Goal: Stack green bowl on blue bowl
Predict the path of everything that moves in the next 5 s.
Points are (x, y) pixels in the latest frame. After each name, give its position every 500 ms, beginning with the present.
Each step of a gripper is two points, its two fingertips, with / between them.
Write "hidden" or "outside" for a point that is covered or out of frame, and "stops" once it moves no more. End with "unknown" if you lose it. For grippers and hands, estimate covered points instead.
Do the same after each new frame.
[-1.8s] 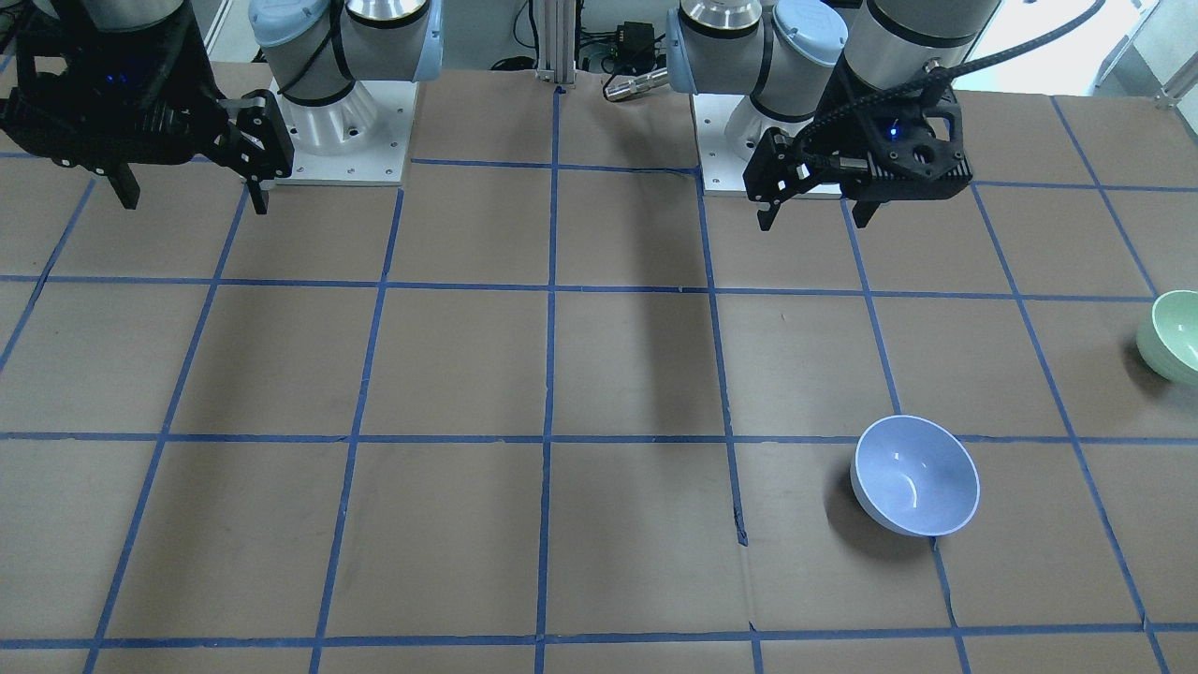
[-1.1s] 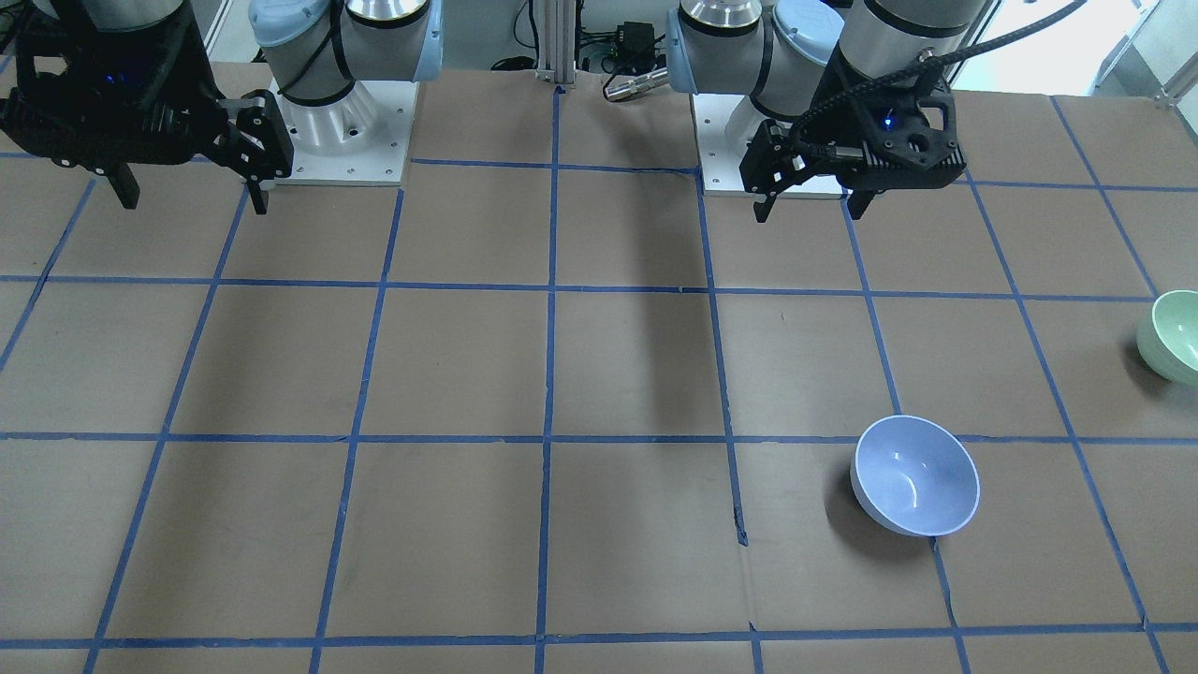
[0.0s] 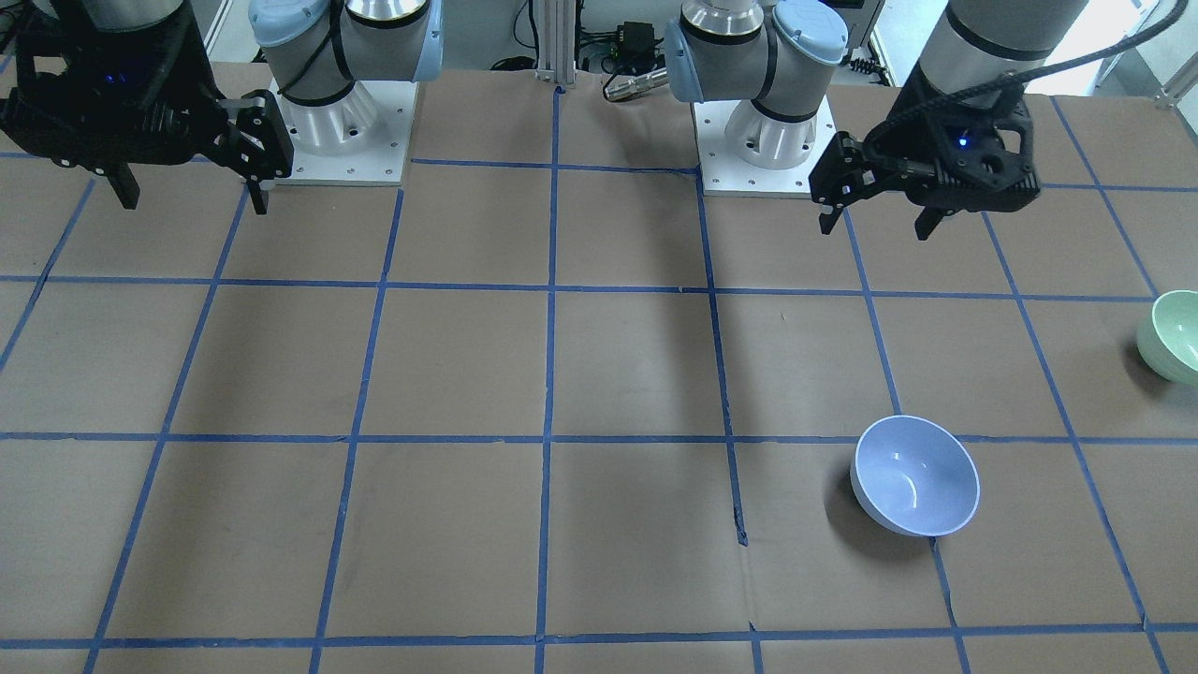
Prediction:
robot's left gripper: (914, 235)/(827, 229) (1023, 248)/(935, 230) (1133, 246)/(1047, 217) (1191, 248)/(1116, 212) outside/(1145, 220) outside/(1152, 241) outside/(1151, 271) outside/(1145, 291) (1188, 336)/(1137, 296) (1171, 333)/(1140, 308) (1155, 320)/(1151, 316)

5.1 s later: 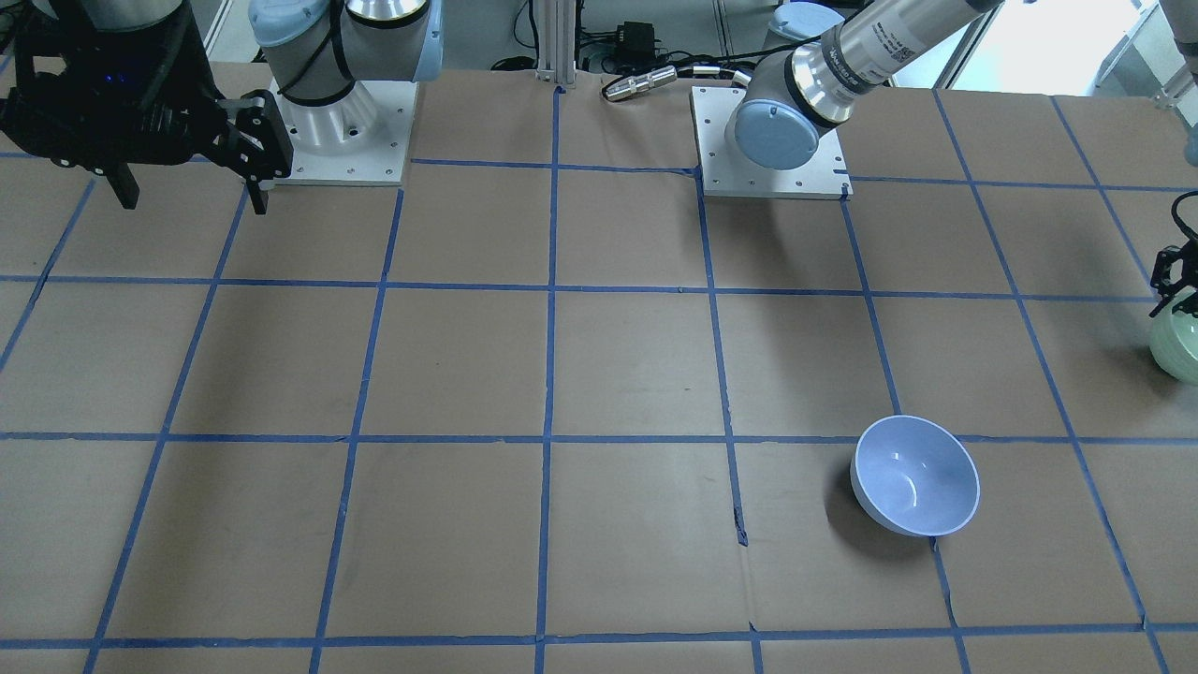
green bowl: (1196, 339) (1196, 344) (1196, 349) (1176, 372) (1130, 415) (1084, 458) (1024, 463) (973, 466) (952, 471) (938, 472) (924, 472)
robot's left gripper: (1156, 320)/(1151, 316) (1158, 317)/(1154, 314) (1173, 318)/(1170, 316) outside (1149, 382)/(1145, 378) (1025, 404)/(1021, 400) (930, 413)/(926, 409) (914, 425)/(911, 421) (898, 429)/(895, 425) (900, 435)/(880, 415) (910, 433)/(853, 378)

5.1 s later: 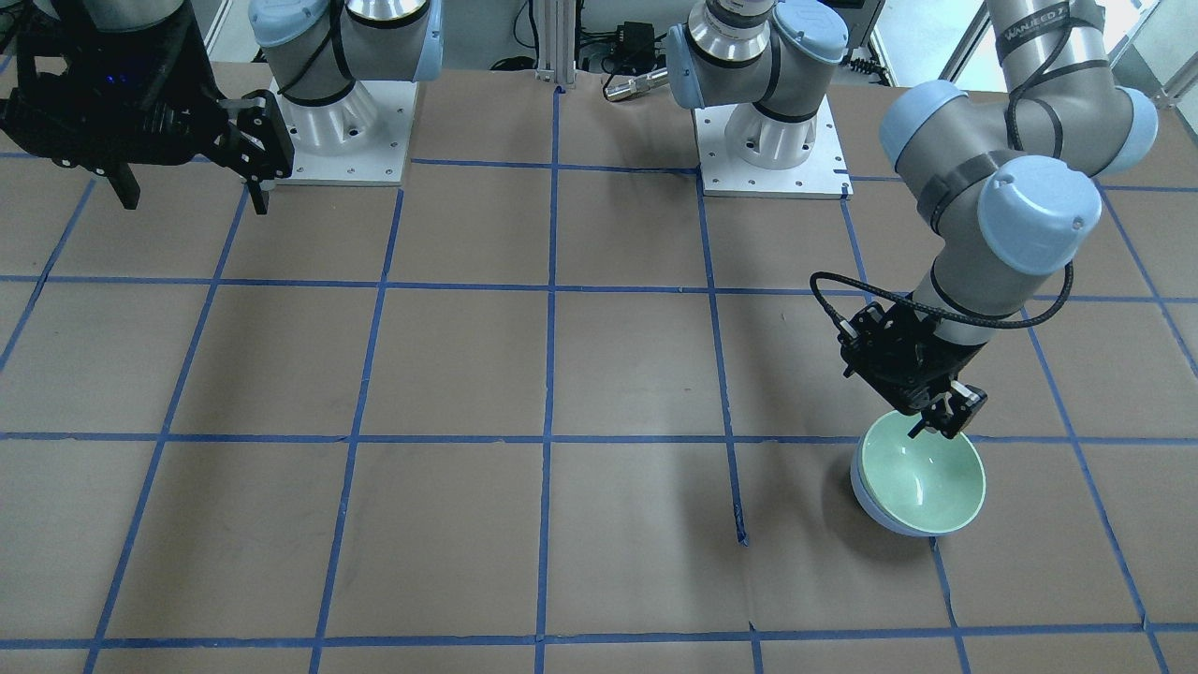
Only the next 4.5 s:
robot's left gripper: (911, 430)/(852, 376) (890, 401)/(808, 368) (871, 320)/(784, 306) (853, 262)/(767, 255) (837, 254)/(754, 254) (820, 237)/(734, 235) (845, 238)/(759, 236) stops

